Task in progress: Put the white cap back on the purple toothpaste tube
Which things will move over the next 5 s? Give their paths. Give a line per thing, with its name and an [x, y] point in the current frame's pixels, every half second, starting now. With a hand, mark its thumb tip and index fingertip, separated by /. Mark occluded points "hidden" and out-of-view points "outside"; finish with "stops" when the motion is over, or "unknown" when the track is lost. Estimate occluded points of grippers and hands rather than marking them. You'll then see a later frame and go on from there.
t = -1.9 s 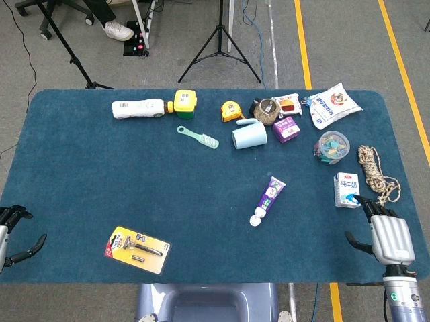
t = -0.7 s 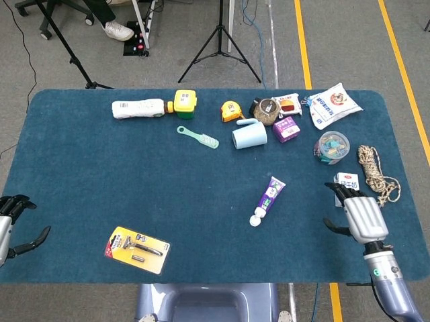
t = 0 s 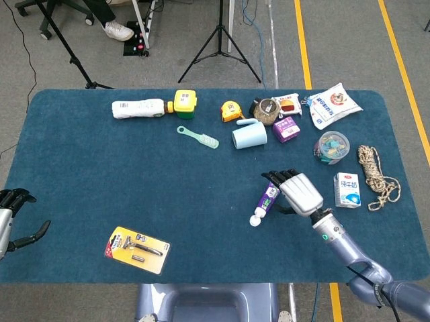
purple toothpaste tube with white cap: [268, 199] [268, 199] [268, 199] [266, 196] [263, 192] [262, 189] [262, 190] [265, 194] stops
left robot hand: [50, 221]/[36, 201] [45, 223]/[30, 203] [44, 226]/[29, 205] [39, 227]/[24, 207] [35, 228]/[20, 208] [33, 228]/[17, 208] [34, 229]/[18, 208] [41, 227]/[27, 206] stops
right robot hand: [273, 205]/[261, 174] [267, 211]/[250, 184] [263, 215]/[246, 188] [259, 208]/[243, 182] [256, 202]/[243, 177] [255, 200]/[245, 178] [258, 200]/[249, 184] [261, 202]/[255, 187] [264, 202]/[258, 187] [261, 202]/[257, 188] [260, 203]/[257, 191]

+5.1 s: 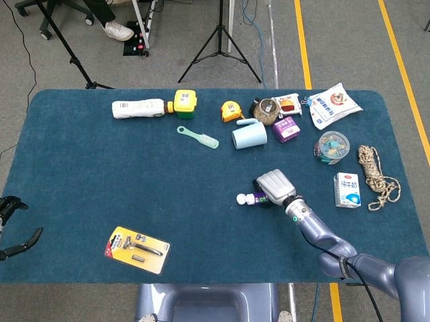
purple toothpaste tube with white cap: [265, 197] [268, 197] [269, 201] [262, 206] [254, 211] [250, 210] [249, 210] [248, 209] [249, 208] [249, 208] [251, 205]
left robot hand: [42, 227]/[28, 208] [52, 227]/[40, 206] [90, 222]/[81, 198] [127, 223]/[124, 195] [162, 222]/[163, 194] [188, 206]/[186, 189] [201, 203]/[196, 191] [217, 204]/[209, 196] [226, 203]/[219, 195] [231, 203]/[226, 194] [230, 203]/[224, 195]
right robot hand: [260, 203]/[257, 191] [262, 203]/[263, 192] [264, 206]/[264, 195] [258, 212]/[257, 200] [251, 217]/[249, 204] [247, 217]/[245, 204] [245, 216]/[243, 204] [244, 216]/[243, 203] [245, 215]/[244, 202] [244, 214]/[243, 201] [246, 211]/[246, 199]

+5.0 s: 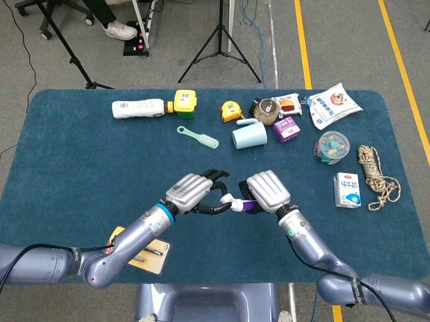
purple toothpaste tube with white cap: [251, 205] [253, 202] [249, 205] [242, 209] [241, 204] [238, 200] [239, 198] [238, 196] stops
left robot hand: [230, 203]/[224, 195] [235, 208]/[227, 203] [223, 193]/[221, 182] [226, 191]/[226, 166] [239, 191]/[239, 162] [247, 193]/[248, 160] [249, 190]/[251, 157] [249, 187]/[252, 155] [251, 188]/[255, 157] [253, 186]/[254, 152] [253, 184]/[255, 149]
right robot hand: [246, 211]/[246, 199] [245, 208]/[247, 196] [241, 210]/[245, 197] [232, 213]/[240, 200] [227, 207]/[236, 193] [225, 203]/[234, 186] [224, 200]/[234, 184] [223, 199]/[234, 183] [223, 197]/[233, 181] stops

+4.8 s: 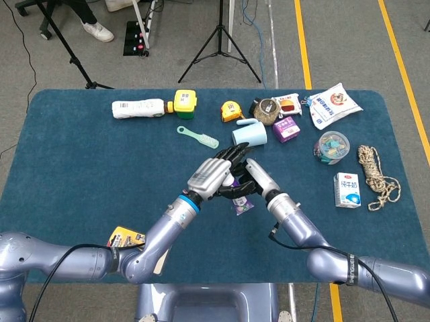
purple toothpaste tube with white cap: [238, 194] [240, 193] [241, 193] [243, 196] [249, 203] [244, 207] [238, 203] [235, 208] [234, 213] stops
left robot hand: [253, 184]/[254, 148] [254, 184]/[256, 150] [253, 182]/[255, 149] [242, 175]/[243, 138] [214, 168]/[214, 128] [176, 174]/[175, 133] [151, 177]/[150, 136] [120, 184]/[112, 148] [91, 198]/[76, 165] [73, 220]/[56, 187] [78, 242]/[65, 207]
right robot hand: [222, 195]/[234, 179] [223, 194]/[235, 178] [224, 193]/[236, 177] [228, 196]/[239, 181] [236, 206]/[244, 192] [232, 208]/[240, 197] [229, 201]/[237, 178] [260, 191]/[269, 173] [298, 191]/[309, 180] [332, 204]/[346, 199] [350, 220]/[368, 218]

